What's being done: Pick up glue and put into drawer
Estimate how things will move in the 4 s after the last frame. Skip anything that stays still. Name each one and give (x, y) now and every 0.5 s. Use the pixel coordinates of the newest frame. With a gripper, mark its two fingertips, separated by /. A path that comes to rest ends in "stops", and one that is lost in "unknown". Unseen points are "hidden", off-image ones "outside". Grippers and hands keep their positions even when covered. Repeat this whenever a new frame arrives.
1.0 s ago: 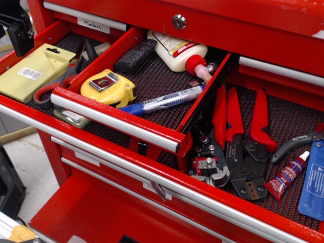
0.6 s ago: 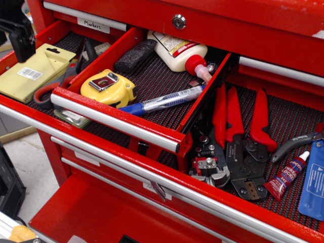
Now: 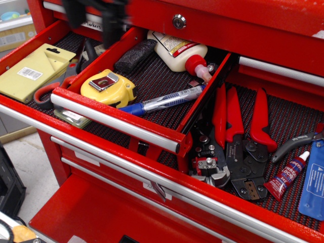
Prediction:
red threadlocker glue tube: (286, 177) (286, 177) (286, 177) (286, 177) (286, 177) (286, 177) (293, 181) (301, 185) (307, 189)
black robot gripper: (111, 48)/(75, 27) (201, 72)/(163, 49) (289, 115)/(265, 93) (323, 144)/(303, 123) (323, 162)/(299, 142) (323, 181)/(295, 162) (323, 187)/(295, 172) (322, 190)/(296, 179) (319, 191)/(299, 185)

